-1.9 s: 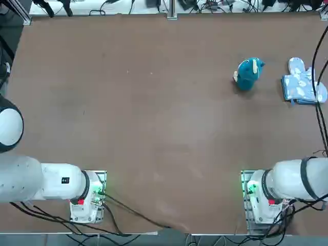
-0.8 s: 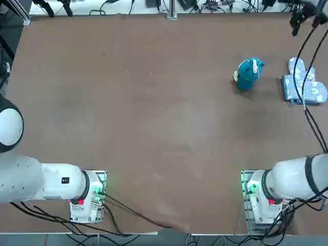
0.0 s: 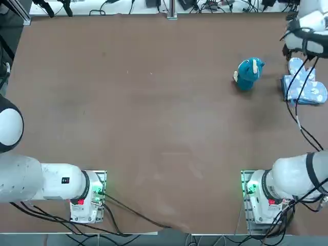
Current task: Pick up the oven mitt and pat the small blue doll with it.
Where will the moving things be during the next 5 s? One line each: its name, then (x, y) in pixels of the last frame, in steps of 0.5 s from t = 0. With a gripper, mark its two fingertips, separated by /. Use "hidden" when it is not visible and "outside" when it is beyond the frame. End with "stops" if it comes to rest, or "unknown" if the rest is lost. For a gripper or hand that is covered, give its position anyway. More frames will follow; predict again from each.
right gripper: (287, 61)/(304, 56) (283, 70)/(301, 68) (281, 78)/(298, 76) (281, 82)/(298, 79) (282, 86)/(298, 82) (282, 88)/(298, 84) (283, 89)/(297, 85) (284, 89)/(293, 85) (285, 88)/(289, 86) stops

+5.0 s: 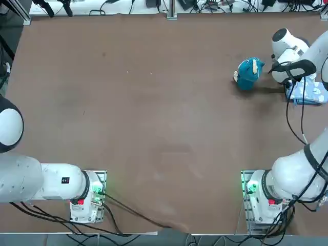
light blue patterned oven mitt: (307, 88) (308, 86) (309, 85) (305, 80) (297, 71) (289, 67) (285, 67) (281, 62) (276, 57) (271, 47) (275, 48)
right gripper: (286, 86)/(289, 85) (288, 84)/(290, 83) (289, 81)/(292, 80) (296, 69)/(299, 69) (300, 56)/(303, 55) (300, 51)/(303, 50) (296, 51)/(299, 51) (290, 47)/(293, 48) (284, 43)/(288, 44) (281, 31)/(284, 32) (288, 30)/(291, 31)

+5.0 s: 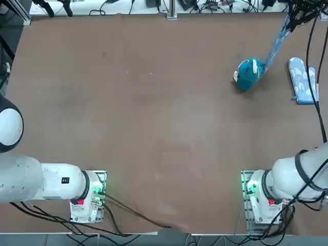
light blue patterned oven mitt: (275, 48) (283, 54) (276, 55) (273, 52) (275, 48) (281, 49) (277, 57) (270, 55) (272, 49) hidden hidden
right gripper: (288, 30)/(291, 31) (291, 38)/(295, 39) (286, 39)/(290, 40) (285, 36)/(288, 38) (287, 31)/(291, 33) (290, 34)/(294, 36) (288, 41)/(291, 43) (278, 37)/(281, 39) (280, 31)/(284, 33) outside outside

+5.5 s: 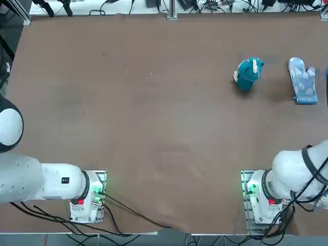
light blue patterned oven mitt: hidden hidden (324, 78) (321, 83) (316, 85) (312, 85) (308, 86) stops
right gripper: outside outside outside (312, 73)/(315, 73) (308, 73)/(311, 73) (301, 74)/(306, 73) (293, 79)/(304, 74) (281, 68)/(295, 61) (277, 41)/(293, 37) (282, 20)/(299, 19) (285, 18)/(304, 17)

